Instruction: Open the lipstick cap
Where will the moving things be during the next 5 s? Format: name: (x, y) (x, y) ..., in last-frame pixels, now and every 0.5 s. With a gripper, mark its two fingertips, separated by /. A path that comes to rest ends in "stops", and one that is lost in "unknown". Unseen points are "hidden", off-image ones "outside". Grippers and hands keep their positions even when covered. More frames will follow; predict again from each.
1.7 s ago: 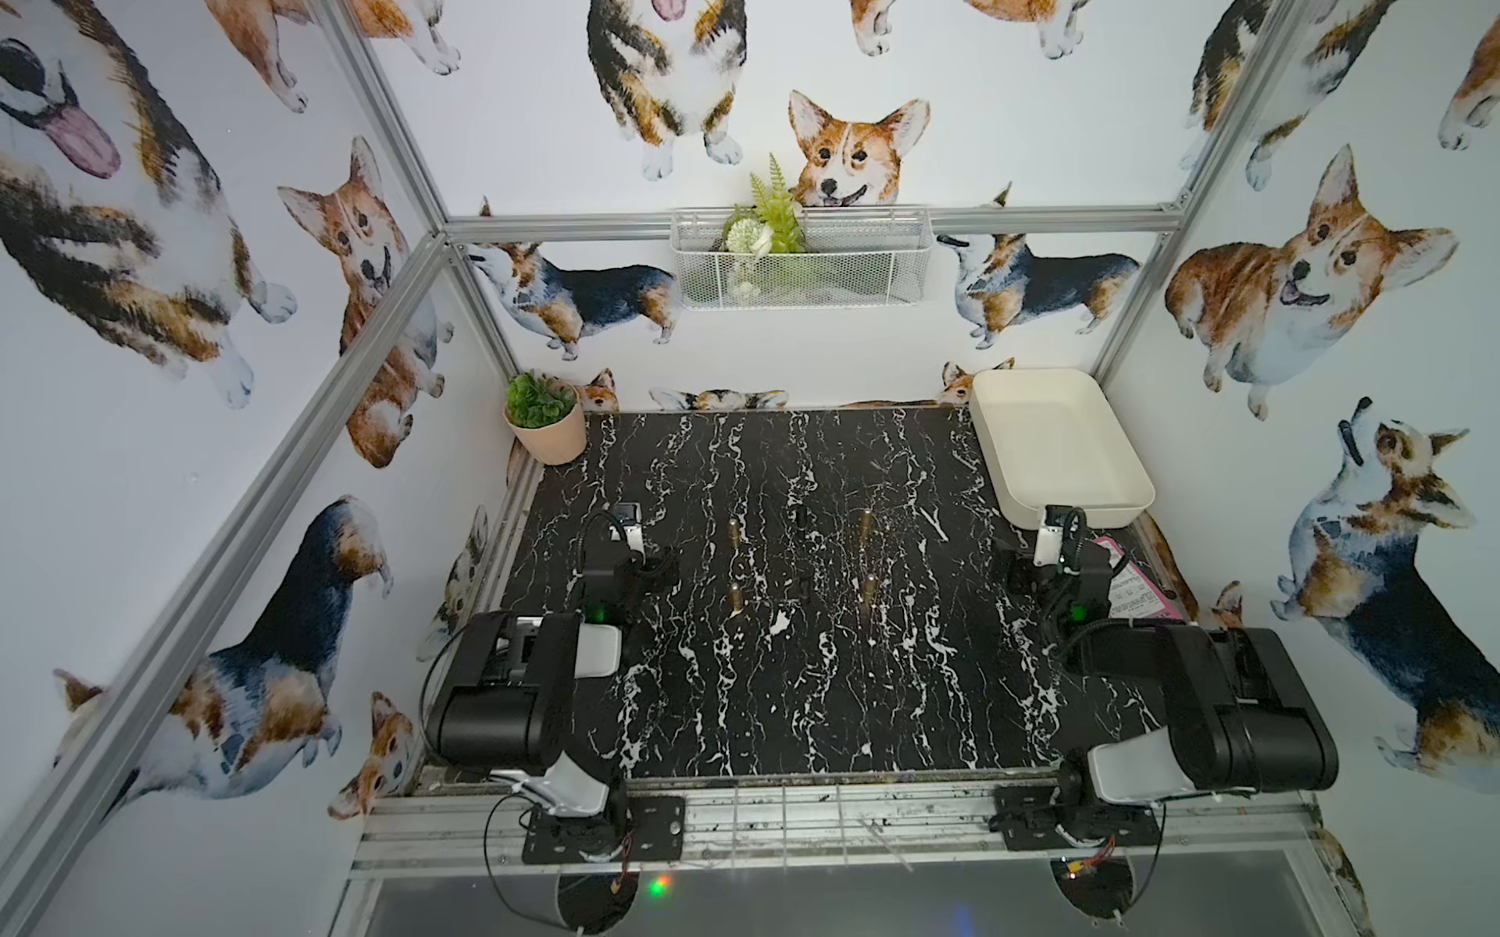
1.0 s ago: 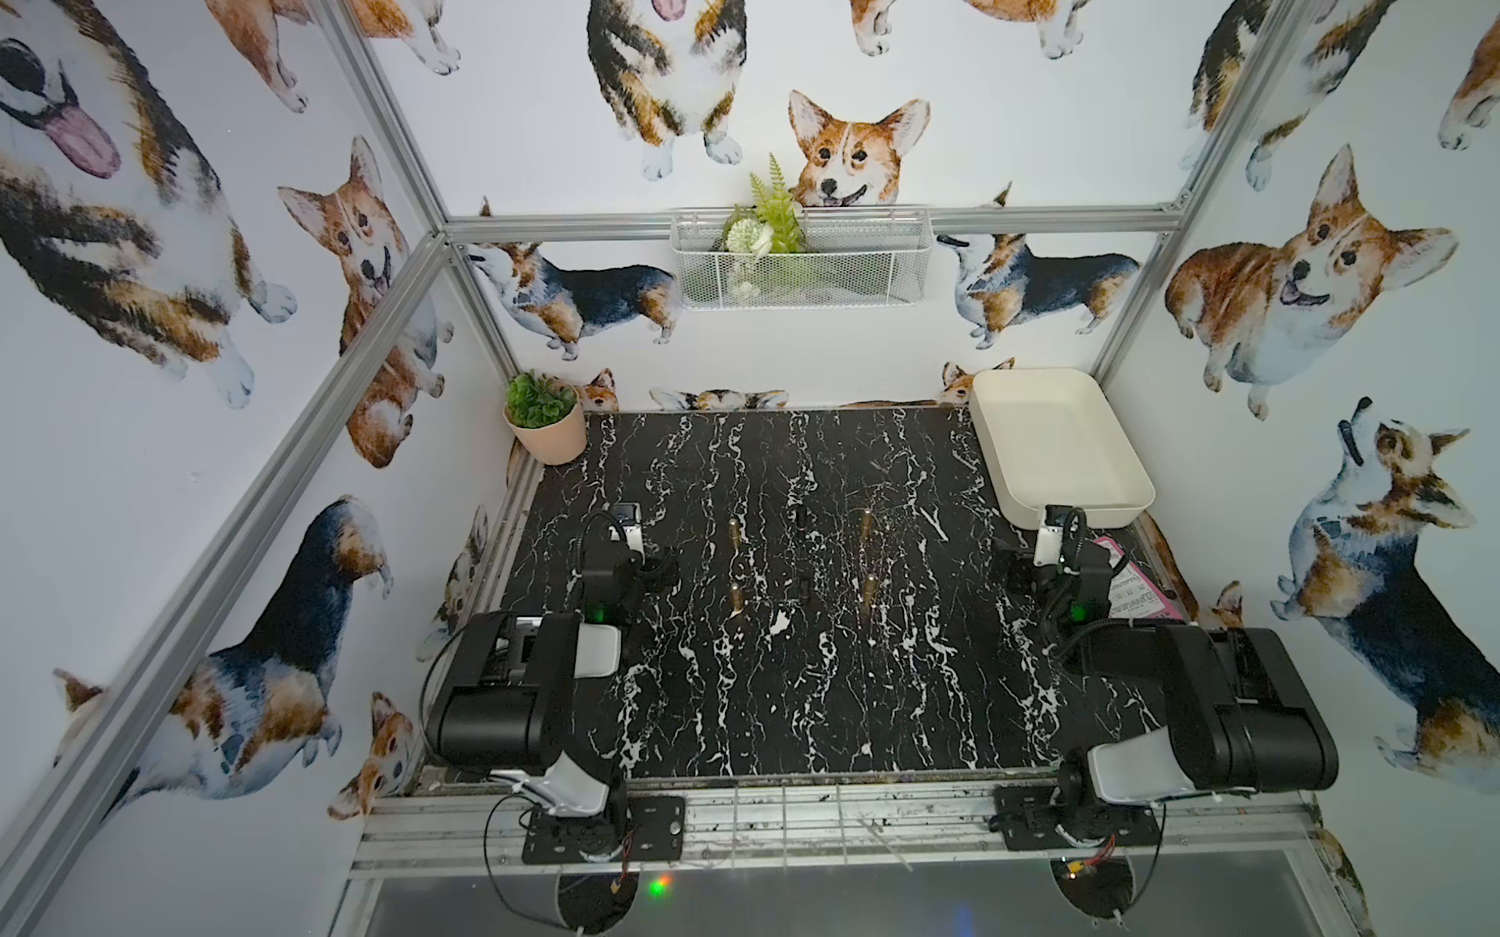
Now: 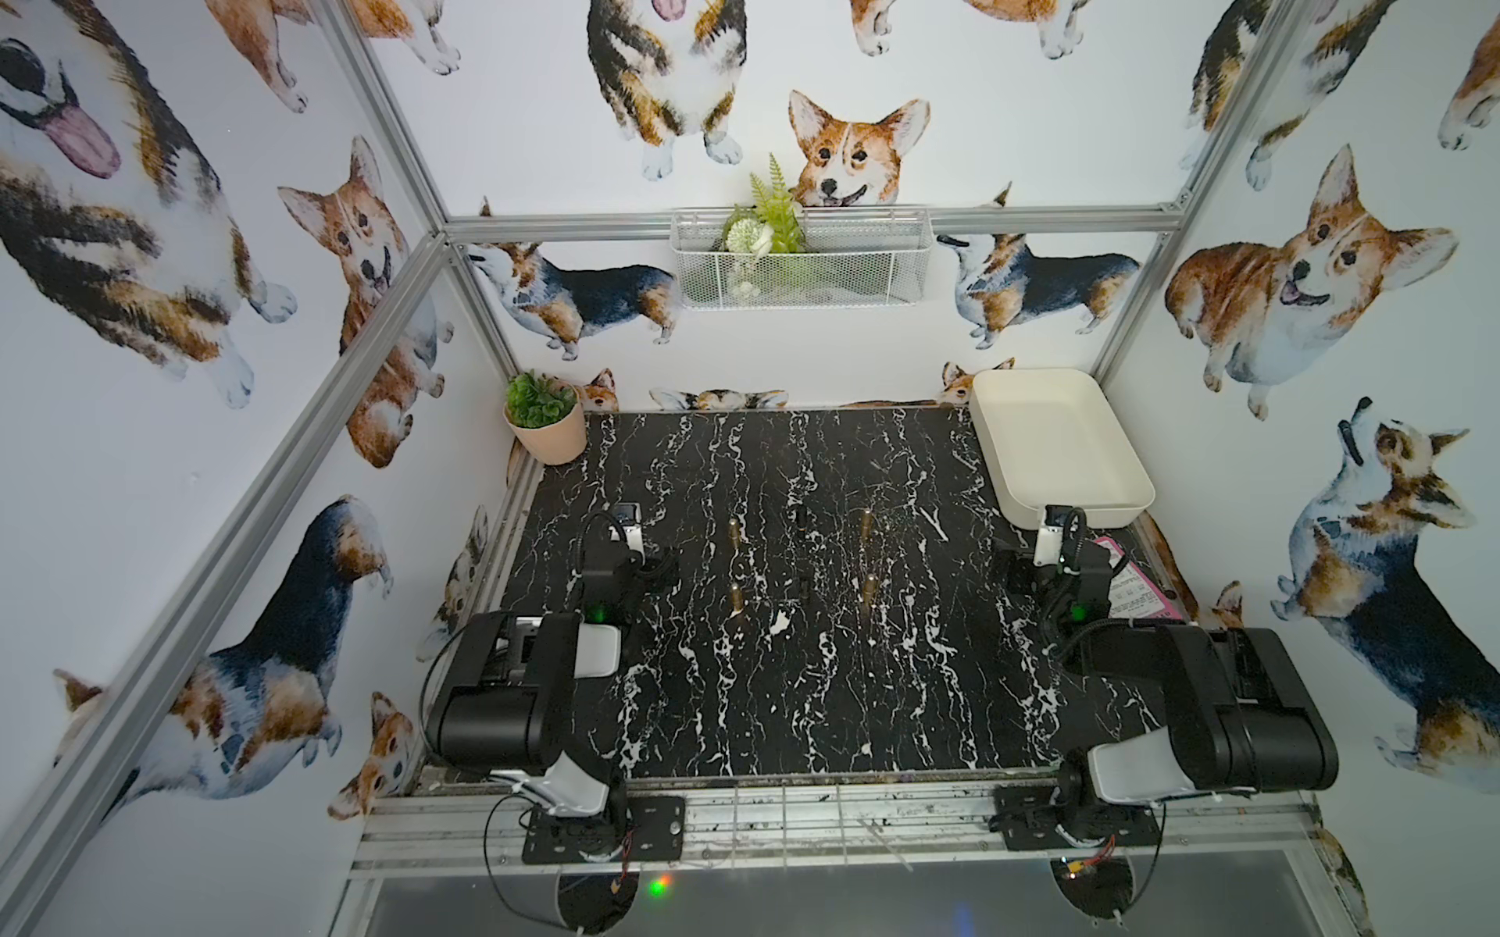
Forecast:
left gripper: (637, 558)/(675, 558) (637, 558)/(675, 558) (637, 558)/(675, 558) (633, 535)/(673, 535) (628, 506)/(670, 506) (675, 496)/(717, 496) (707, 507)/(747, 507) (713, 522)/(755, 522) (716, 525)/(753, 525) (721, 526)/(747, 526) (723, 527)/(739, 527)
right gripper: (996, 576)/(998, 555) (996, 576)/(998, 555) (996, 576)/(998, 555) (1007, 548)/(1012, 518) (1020, 513)/(1029, 471) (989, 501)/(987, 463) (919, 521)/(909, 491) (910, 535)/(901, 509) stops

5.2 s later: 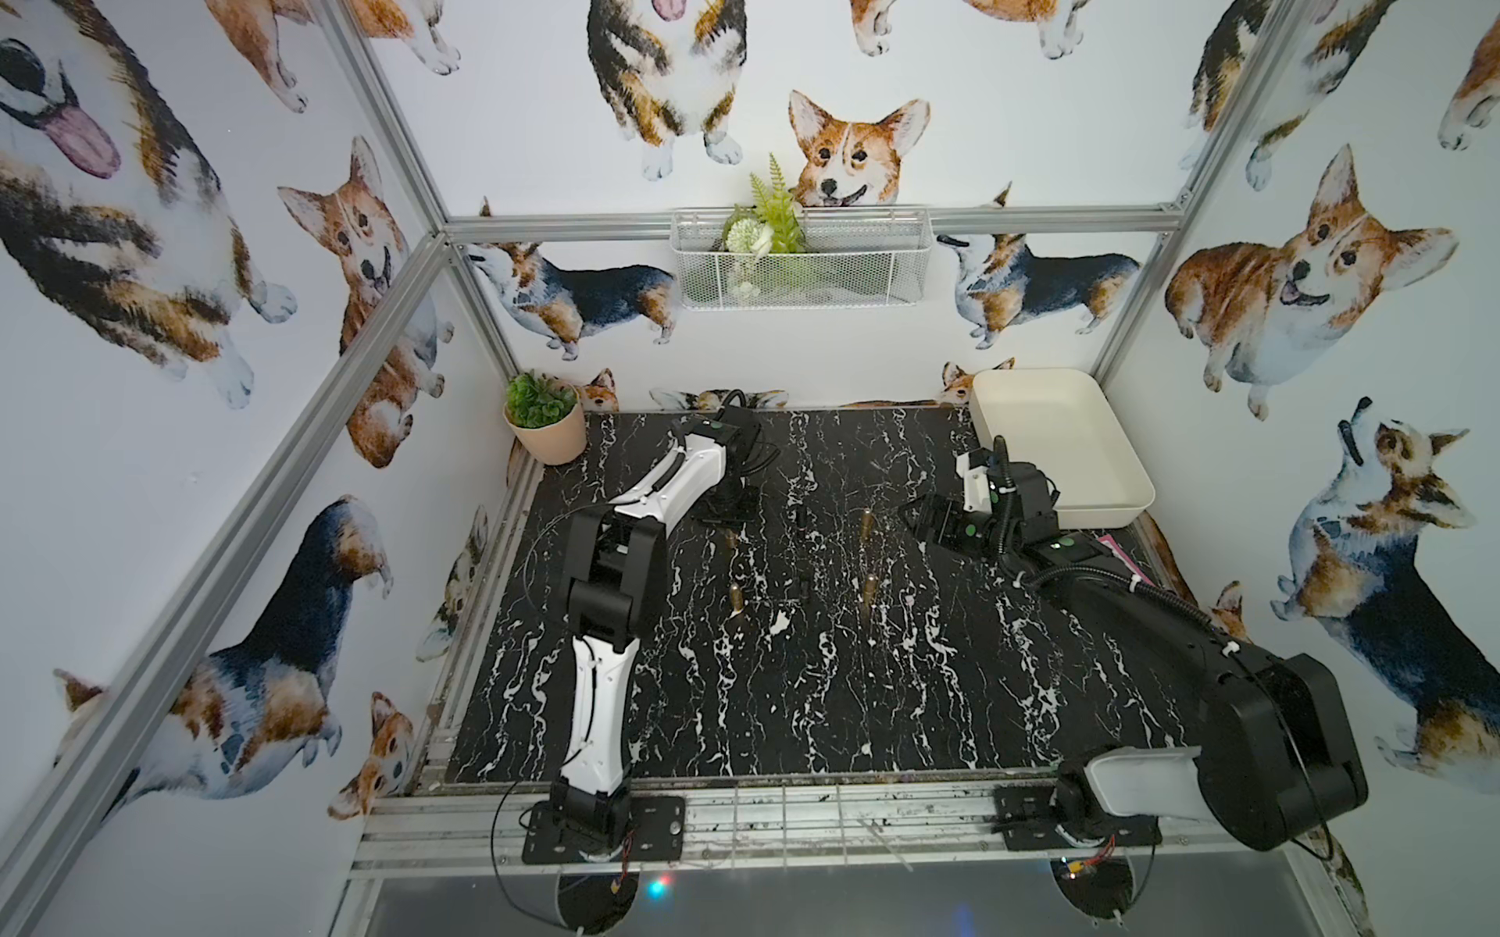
gold lipstick cap: (729, 529) (756, 519) (787, 514) (830, 529) (842, 530) (844, 529) (844, 529) (842, 529) (841, 529) (837, 527) (811, 517)
gold lipstick base: (729, 539) (760, 527) (794, 521) (839, 538) (852, 540) stops
left gripper: (722, 527)/(736, 527) (749, 518)/(762, 514) (780, 514)/(792, 507) (823, 531)/(835, 522) (835, 533)/(847, 523) (837, 532)/(848, 522) (837, 532)/(848, 522) (835, 532)/(847, 522) (834, 532)/(846, 522) (830, 529)/(841, 520) (804, 519)/(817, 512)
right gripper: (907, 532)/(900, 506) (880, 545)/(874, 520) (856, 556)/(855, 533) (850, 559)/(865, 538) (848, 558)/(867, 539) (850, 557)/(866, 540) stops

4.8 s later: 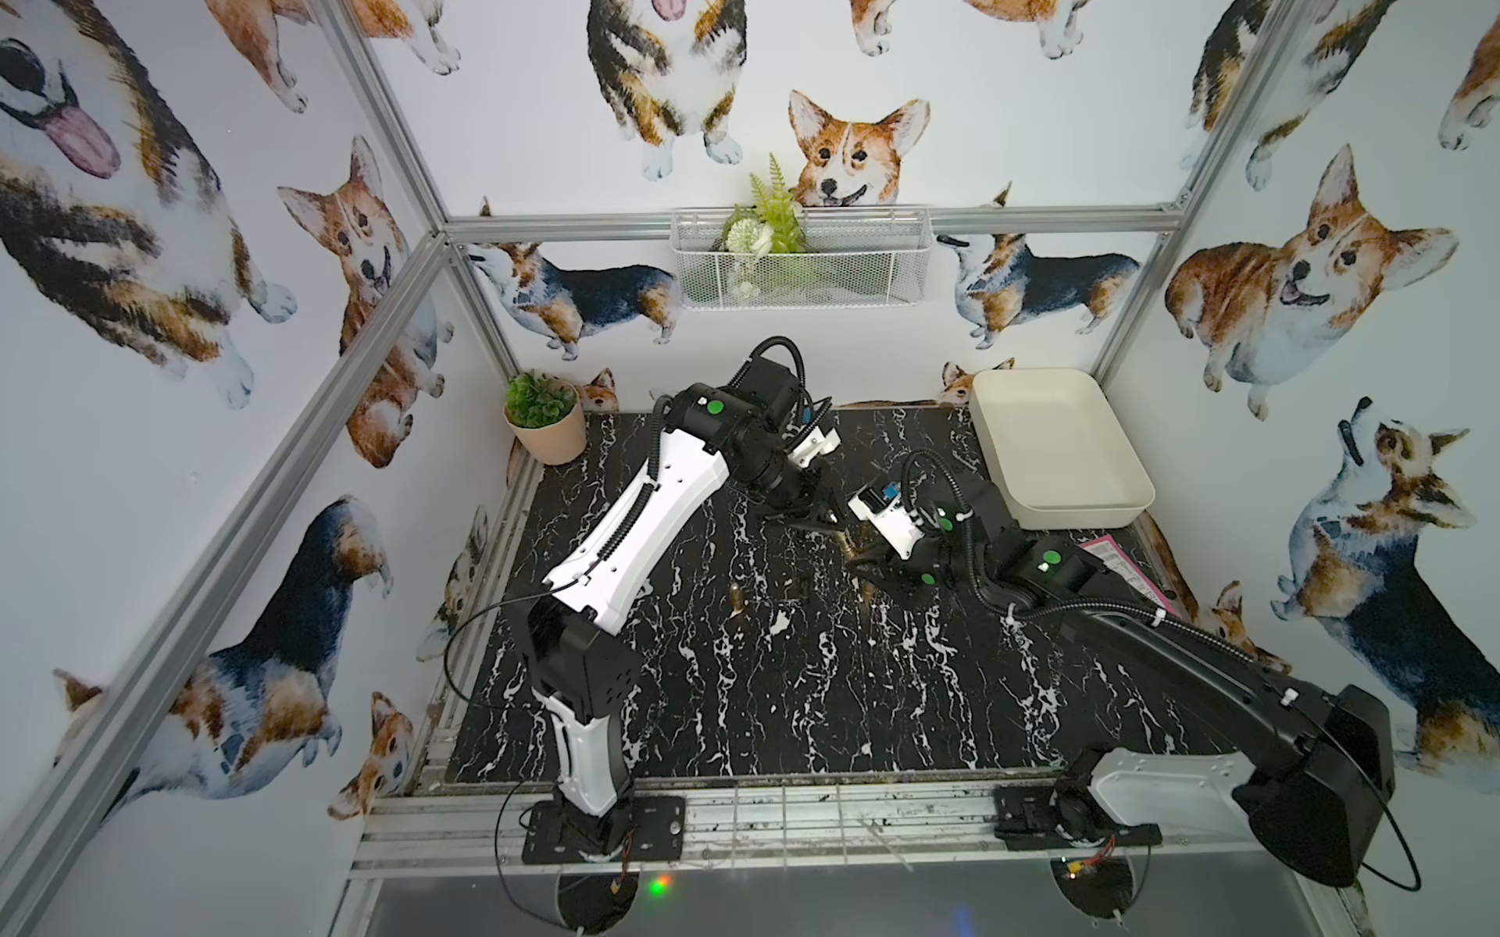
gold lipstick cap: (832, 525) (780, 506) (733, 513) (710, 527) stops
left gripper: (825, 527)/(837, 518) (773, 507)/(786, 503) (726, 512)/(740, 511) (703, 525)/(717, 525) (696, 530)/(714, 530) (688, 525)/(717, 525) (711, 517)/(743, 511) (775, 523)/(800, 504) (804, 538)/(826, 519) (817, 543)/(836, 526) (819, 543)/(834, 529)

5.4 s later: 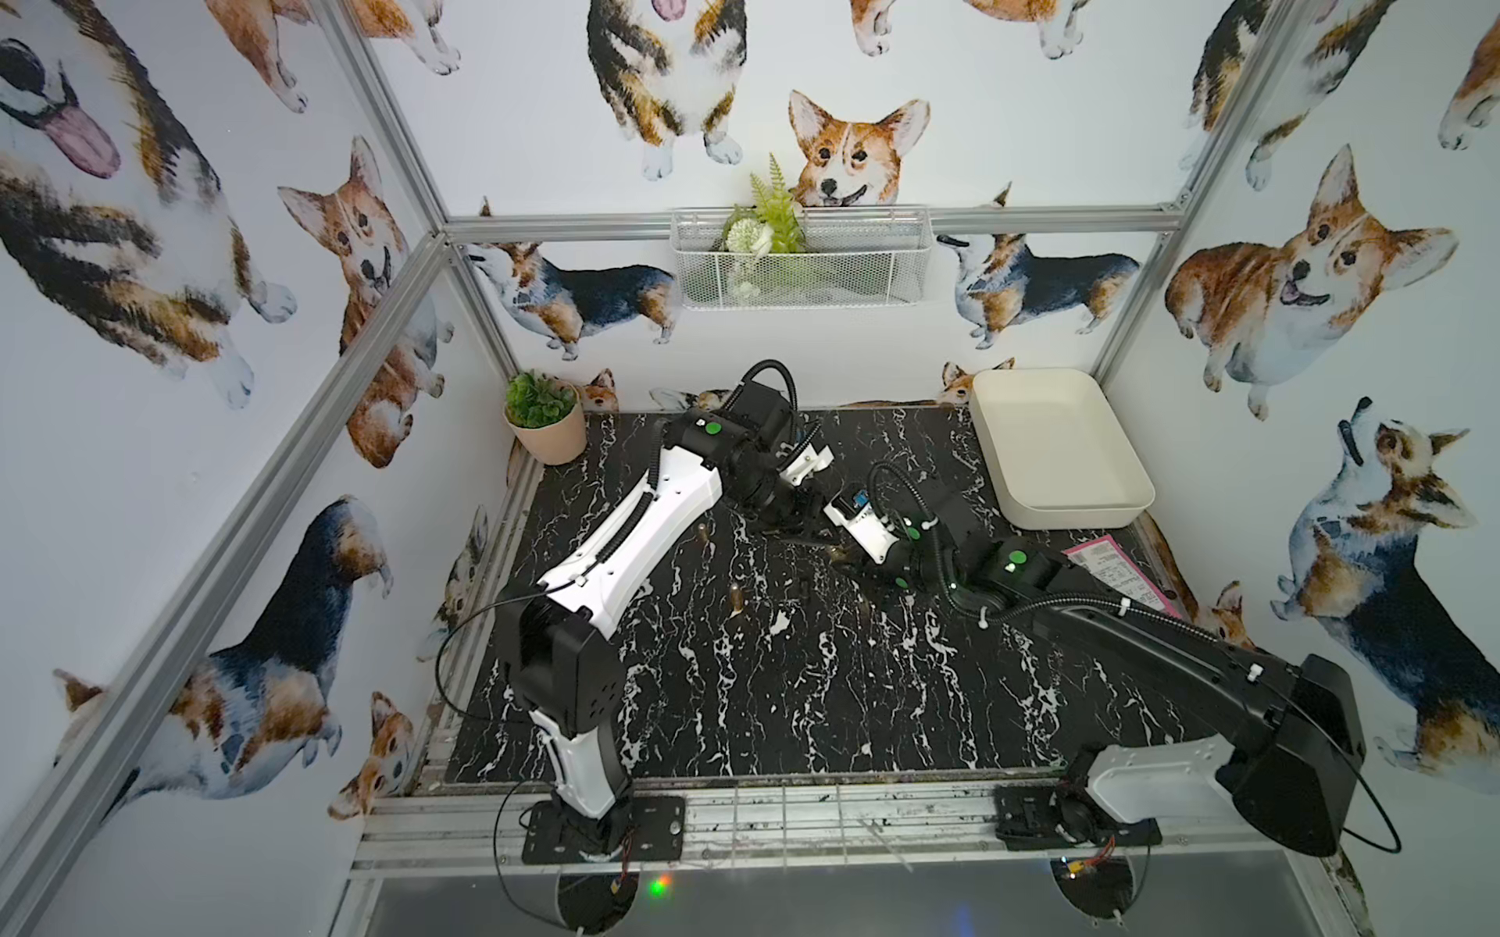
gold lipstick base: (834, 550) (834, 550) (834, 550) (832, 549) (827, 540) (804, 523) (765, 507) (744, 514) (738, 526) stops
left gripper: (820, 543)/(832, 532) (820, 543)/(832, 534) (820, 543)/(832, 534) (818, 542)/(830, 532) (811, 533)/(823, 524) (788, 516)/(801, 507) (752, 499)/(766, 495) (736, 505)/(750, 505) (731, 519)/(745, 519) stops
right gripper: (839, 562)/(848, 553) (839, 562)/(848, 553) (837, 565)/(851, 550) (835, 568)/(855, 549) (836, 567)/(857, 545) (851, 564)/(869, 543) (877, 560)/(891, 540) stops

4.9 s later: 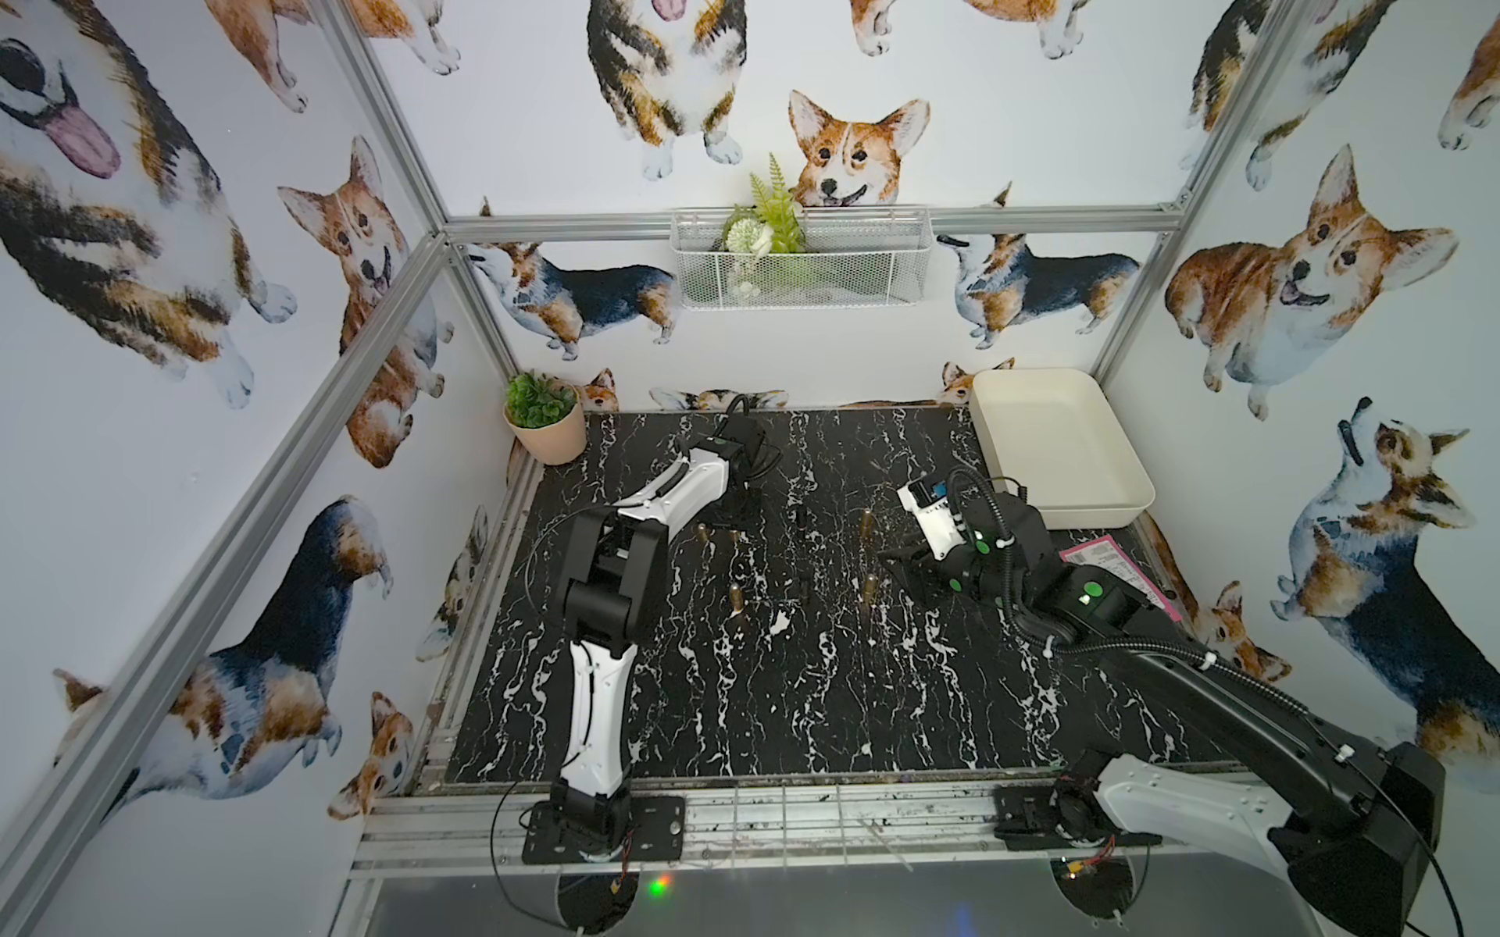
black lipstick cap: (802, 513) (802, 513) (802, 513) (802, 513) (802, 513) (802, 513) (802, 510) (807, 504) (822, 505) (839, 516) (850, 526)
black and copper lipstick base: (802, 522) (802, 522) (802, 522) (802, 522) (802, 522) (802, 522) (802, 520) (810, 513) (830, 515) (848, 525) (860, 535)
left gripper: (727, 525)/(750, 525) (722, 511)/(755, 511) (745, 511)/(780, 512) (769, 511)/(805, 512) (785, 513)/(820, 515) (792, 513)/(813, 515) (795, 509)/(809, 512) (800, 503)/(813, 502) (815, 506)/(827, 500) (832, 518)/(844, 509) (843, 528)/(855, 519)

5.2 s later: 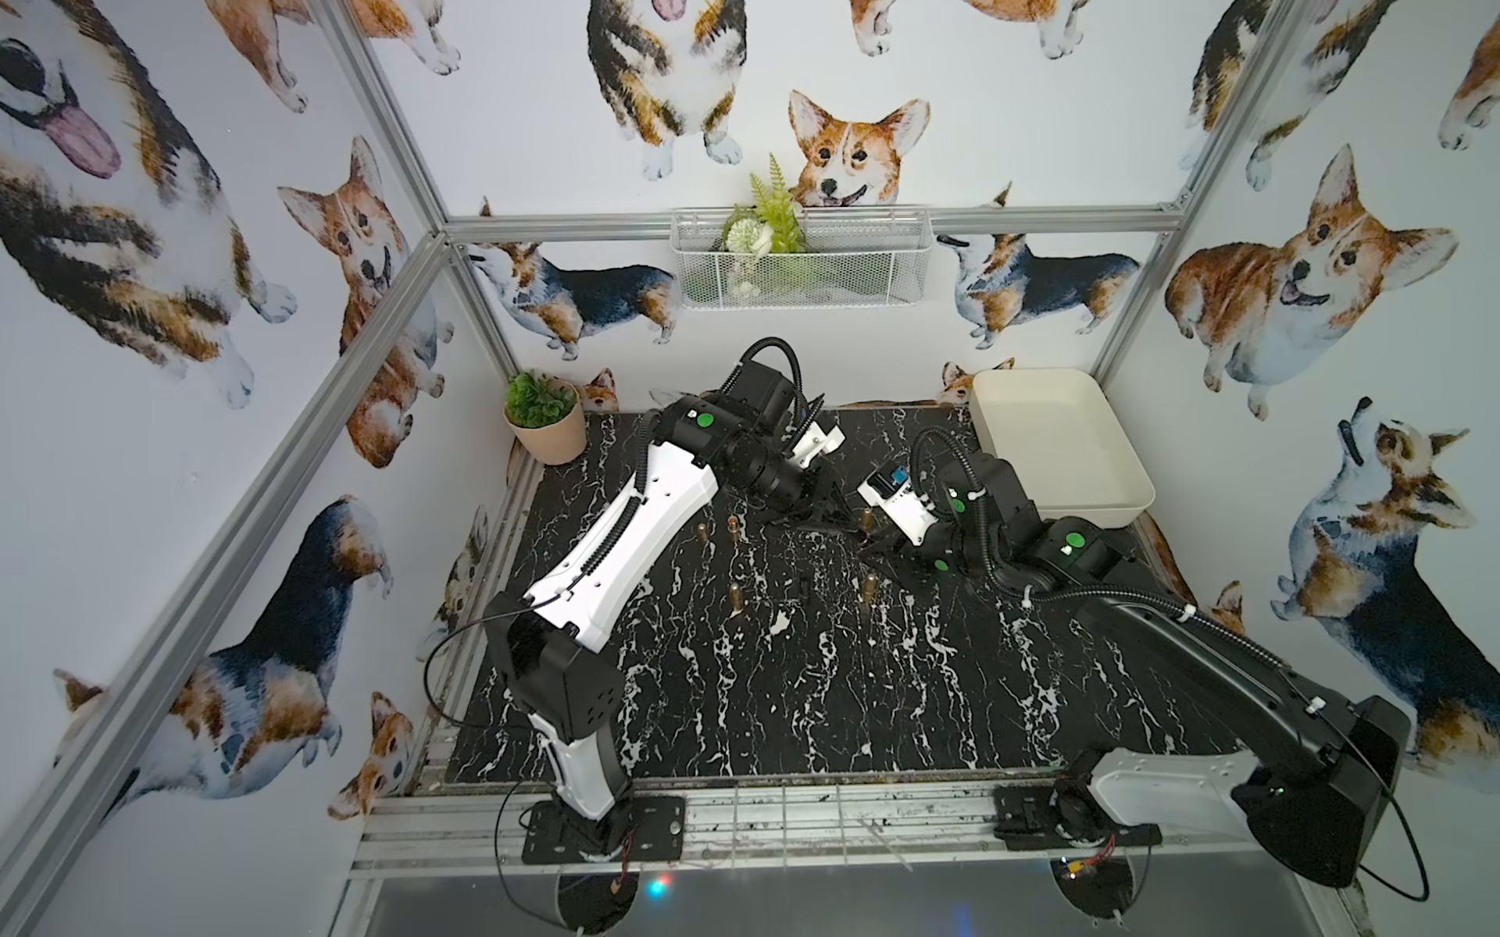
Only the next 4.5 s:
black lipstick cap: (853, 529) (853, 529) (827, 508) (771, 464) (783, 497) (780, 518) stops
left gripper: (846, 532)/(858, 522) (846, 532)/(858, 522) (820, 508)/(832, 499) (764, 464)/(778, 459) (776, 494)/(790, 494) (773, 515)/(787, 518) (773, 519)/(789, 521) (772, 513)/(795, 515) (769, 501)/(804, 504) (788, 496)/(814, 484)
right gripper: (858, 555)/(877, 539) (862, 555)/(874, 546) (865, 574)/(877, 565) (879, 574)/(891, 565) (891, 572)/(902, 562) (888, 572)/(900, 562) (888, 572)/(900, 562) (888, 569)/(900, 560) (888, 565)/(900, 555) (880, 559)/(892, 549)

